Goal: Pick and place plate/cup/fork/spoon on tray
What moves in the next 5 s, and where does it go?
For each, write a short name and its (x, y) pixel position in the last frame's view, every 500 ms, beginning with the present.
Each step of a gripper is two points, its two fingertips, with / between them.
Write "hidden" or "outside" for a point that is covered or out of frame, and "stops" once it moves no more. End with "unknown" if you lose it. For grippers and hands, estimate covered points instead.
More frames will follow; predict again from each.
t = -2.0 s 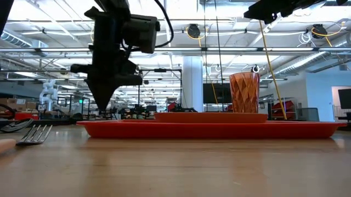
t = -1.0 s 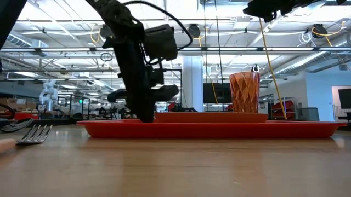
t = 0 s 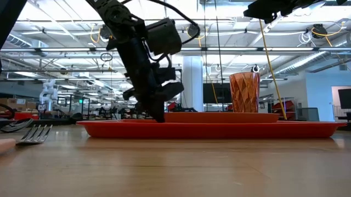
red tray: (211, 129) (211, 129) (208, 129) (193, 129) stops
orange plate: (222, 119) (226, 119) (225, 119) (216, 119) (213, 119) stops
robot's left gripper: (164, 122)/(165, 123) (167, 122)/(168, 122) (155, 127)/(156, 127) (120, 132)/(121, 132) (126, 130)/(126, 130) (126, 129)/(127, 130) (131, 126)/(132, 126) (139, 118)/(140, 118) (95, 83)/(96, 83) (8, 98)/(12, 99) outside
robot's right gripper: (247, 8)/(243, 13) (248, 9)/(243, 15) (248, 10)/(244, 15) (248, 10)/(244, 15) (248, 10)/(244, 15) (248, 10)/(244, 15) (248, 10)/(244, 16) (248, 13)/(244, 18) stops

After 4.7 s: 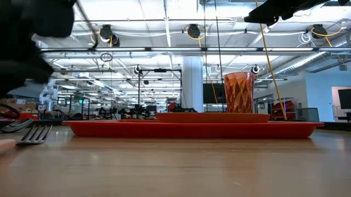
spoon with blue handle: (8, 128) (9, 128) (12, 128) (26, 119) (30, 110) (29, 131) (33, 131) (41, 131) (55, 130) (67, 129) (69, 129)
robot's left gripper: outside outside outside outside (67, 87)/(67, 87) (55, 92)/(56, 92) (7, 139)/(22, 138) (32, 124)/(52, 120) (30, 133)/(48, 132) (54, 129)/(69, 125) (71, 119)/(72, 118)

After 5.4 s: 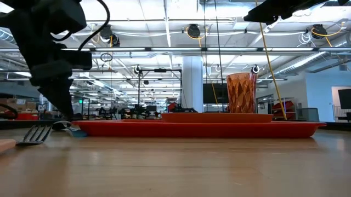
spoon with blue handle: (70, 129) (70, 130) (72, 130) (78, 129) (83, 130) (84, 131) (84, 131) (83, 131) (77, 129) (67, 129) (56, 130)
robot's left gripper: (74, 117)/(74, 118) (65, 124)/(63, 126) (60, 125)/(56, 129) (80, 106)/(80, 110) (79, 103)/(81, 107) (95, 116)/(100, 115) (90, 122)/(96, 121) (97, 120)/(103, 118) (81, 128)/(87, 128) (61, 134)/(68, 135) (64, 134)/(70, 134)

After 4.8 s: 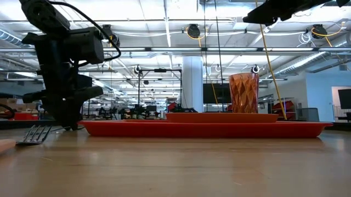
spoon with blue handle: (59, 130) (50, 130) (77, 126) (104, 122) (124, 119) (124, 120) (127, 120) (129, 121) (132, 122) stops
robot's left gripper: (61, 134)/(67, 135) (62, 135)/(63, 135) (94, 106)/(94, 106) (132, 105)/(132, 105) (131, 123)/(132, 123) (128, 124)/(130, 123) (131, 123)/(133, 122) (126, 123)/(136, 122) (133, 120)/(143, 118) (155, 108)/(161, 108) (143, 112)/(149, 114)

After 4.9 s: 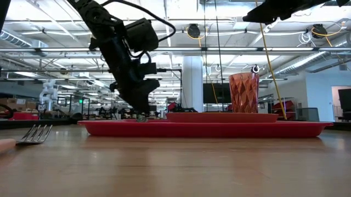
red tray: (205, 129) (205, 129) (212, 129) (186, 129) stops
orange plate: (222, 119) (222, 119) (228, 119) (207, 119) stops
orange faceted cup: (244, 99) (244, 99) (251, 100) (236, 99) stops
spoon with blue handle: (133, 123) (133, 123) hidden (123, 123) stops
robot's left gripper: (144, 112)/(150, 114) (145, 112)/(151, 114) (142, 132)/(148, 136) (125, 111)/(131, 115) (151, 100)/(158, 101) (169, 52)/(173, 49) (137, 44)/(138, 39) (136, 31)/(135, 26) outside (31, 14)/(19, 10) (12, 62)/outside
robot's right gripper: (246, 15)/(243, 19) (246, 15)/(243, 19) (246, 15)/(243, 19) (246, 16)/(243, 20) (245, 14)/(242, 18) (238, 21)/(236, 24) (189, 34)/(190, 37) outside/(155, 13) outside outside/(207, 6) (274, 26)/(288, 36)

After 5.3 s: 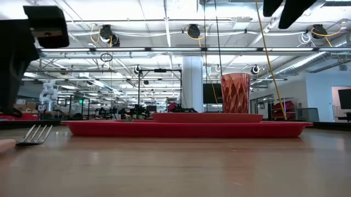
fork with pink handle: (19, 141) (19, 141) (20, 137) (36, 122) (82, 111) (128, 98) (138, 111) (138, 123) stops
robot's left gripper: (3, 111)/outside (29, 134)/outside (25, 154)/outside (47, 111)/(46, 111) (112, 97)/(112, 97) (135, 81)/(135, 81) (141, 103)/(141, 103) (142, 115)/(135, 118) (143, 106)/(133, 111) (144, 77)/(140, 84) outside
robot's right gripper: (266, 21)/(279, 31) (240, 2)/(254, 17) outside/(235, 3) outside outside/(249, 8) outside/(281, 0) outside/(308, 19) outside/(298, 5) outside outside outside/(270, 2)

